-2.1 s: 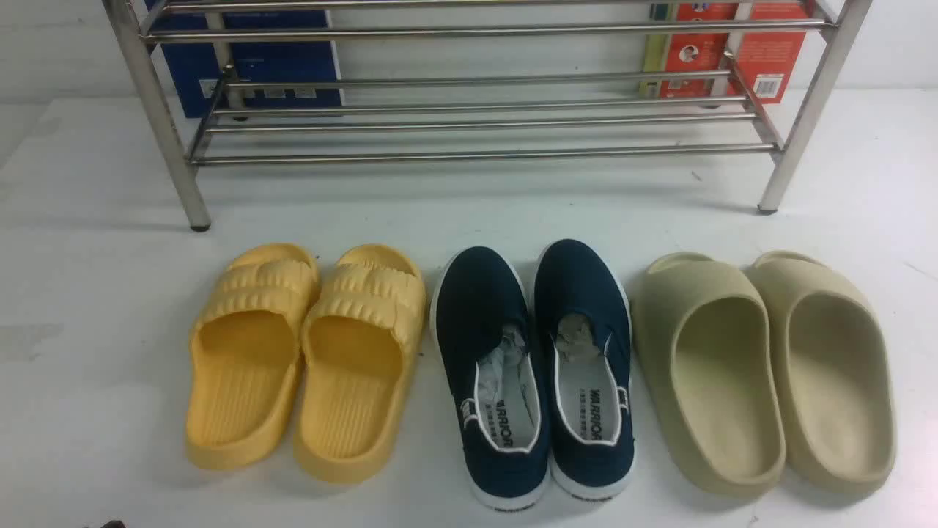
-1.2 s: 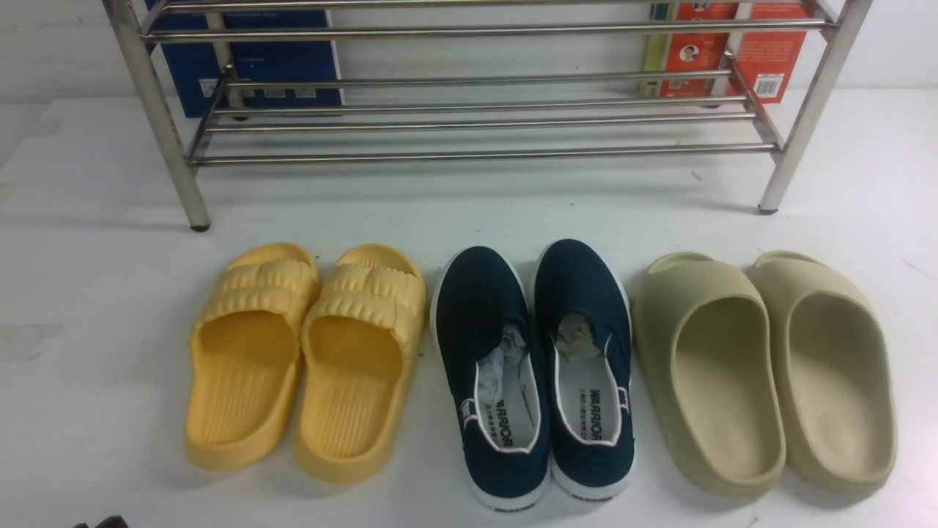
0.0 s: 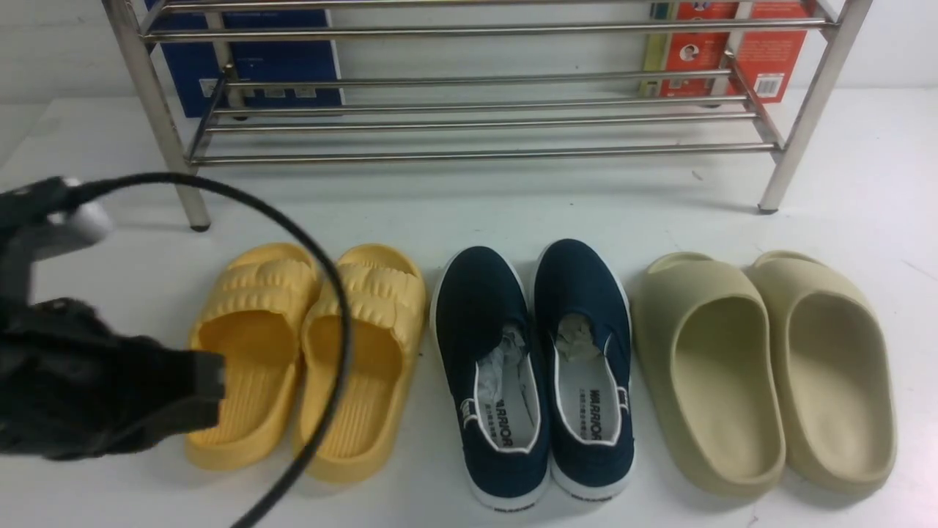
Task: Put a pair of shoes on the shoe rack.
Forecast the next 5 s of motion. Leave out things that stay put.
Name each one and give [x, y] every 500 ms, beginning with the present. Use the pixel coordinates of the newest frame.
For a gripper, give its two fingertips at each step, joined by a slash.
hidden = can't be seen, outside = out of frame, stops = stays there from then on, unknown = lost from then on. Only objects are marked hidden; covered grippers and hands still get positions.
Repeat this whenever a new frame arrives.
navy canvas shoe: [491, 375] [491, 375] [491, 375] [497, 346] [496, 306] [465, 223] [434, 139] [434, 122] [431, 114] [430, 114] [423, 125]
robot's left gripper: [214, 410]/[214, 410] [430, 412]/[433, 413] [435, 395]/[488, 395] [461, 420]/[472, 420] [458, 344]/[462, 344] [423, 227]/[427, 227] [404, 170]/[407, 169] [401, 150]/[404, 150] [399, 141]/[402, 141] [395, 127]/[398, 127] [391, 119]/[406, 116]

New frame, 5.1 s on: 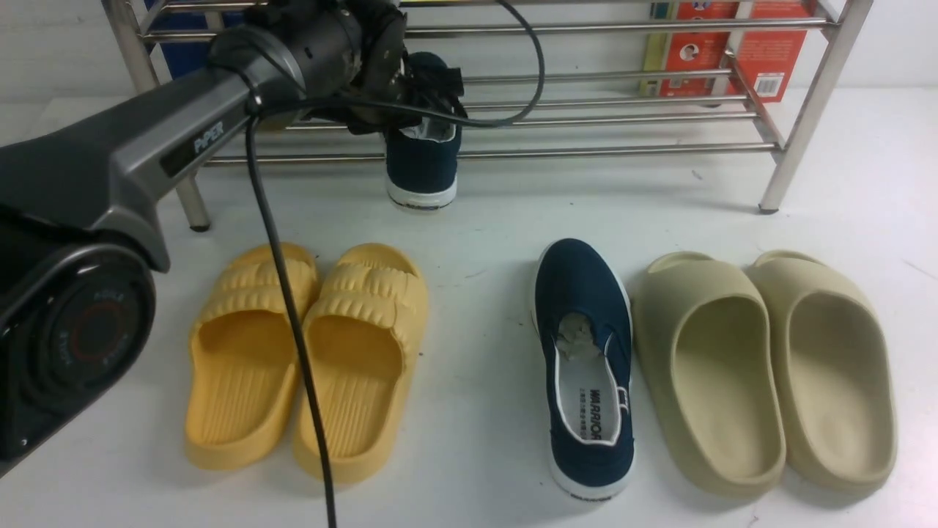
navy canvas shoe: [422, 128] [420, 145] [419, 147] [419, 147] [419, 147] [417, 139] [414, 129] [409, 118] [396, 104] stops
robot's left gripper: [388, 118]/[407, 115] [381, 114]/[405, 109] [423, 184]/[423, 184] [475, 298]/[475, 298] [436, 263]/[436, 263] [439, 262]/[439, 262] [452, 175]/[452, 175] [437, 131]/[437, 131] [414, 122]/[414, 122] [415, 151]/[415, 151] [450, 252]/[450, 252]

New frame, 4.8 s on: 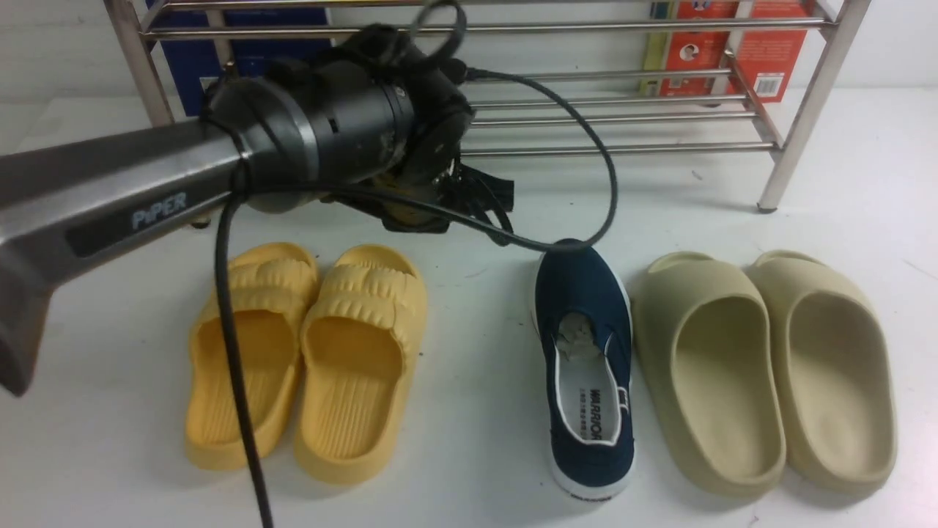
navy canvas shoe: [585, 368] [585, 368] [585, 368] [585, 368] [585, 368] [585, 368] [585, 368] [584, 368] [581, 365] [553, 286] [549, 184]
robot's left gripper: [426, 220]/[426, 220] [457, 333]/[458, 333] [267, 438]/[267, 438] [219, 486]/[219, 487] stops
robot's right gripper: outside outside outside outside outside outside [605, 433]/[645, 420] [530, 434]/[583, 409] [545, 440]/[550, 438] [526, 339]/[531, 337] [530, 232]/[534, 231]

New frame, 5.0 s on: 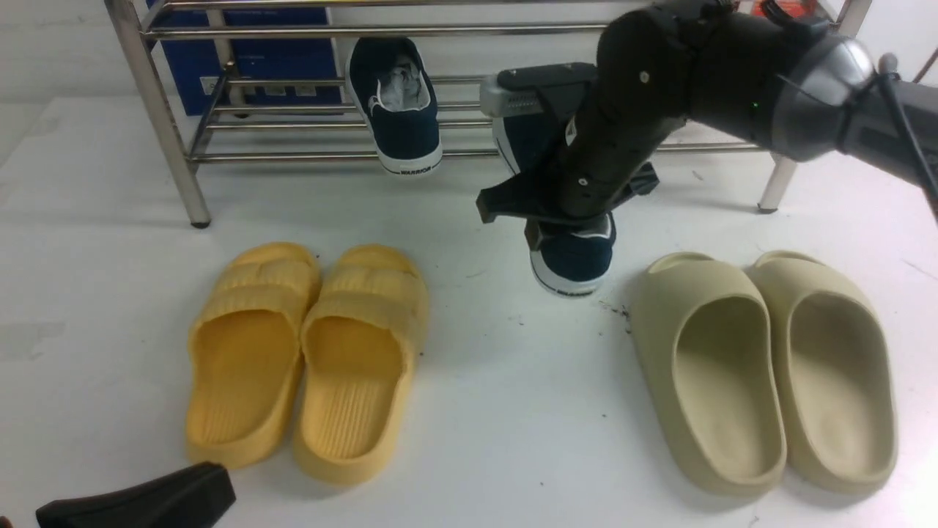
navy canvas shoe: [551, 188] [525, 135] [513, 113] [514, 117] [506, 122] [503, 122] [498, 113] stops
robot's right gripper: [532, 237]/[536, 236] [505, 188]/[509, 187] [489, 166]/[493, 165] [483, 153]/[494, 152] [488, 119]/[524, 112] [545, 223]/[546, 223] [523, 208]/[524, 208] [507, 181]/[509, 181] [517, 194]/[521, 193] [572, 177]/[579, 174] [701, 267]/[710, 264]

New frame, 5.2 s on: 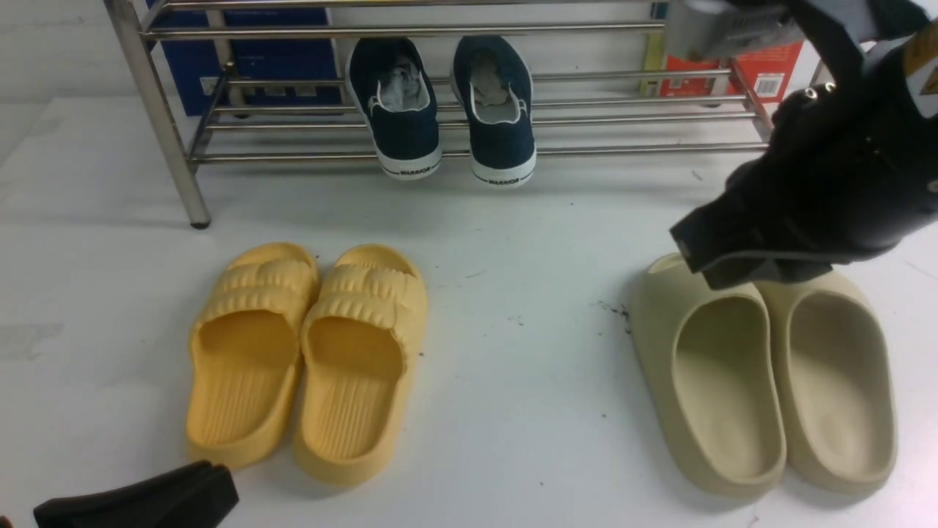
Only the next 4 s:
robot's left gripper: [211, 483]/[226, 489] [210, 483]/[227, 489] [209, 482]/[227, 490] [209, 482]/[228, 490] [208, 482]/[229, 490] [111, 470]/[114, 470] outside stops
robot's right gripper: [705, 267]/[716, 263] [867, 345]/[867, 345] outside outside stops

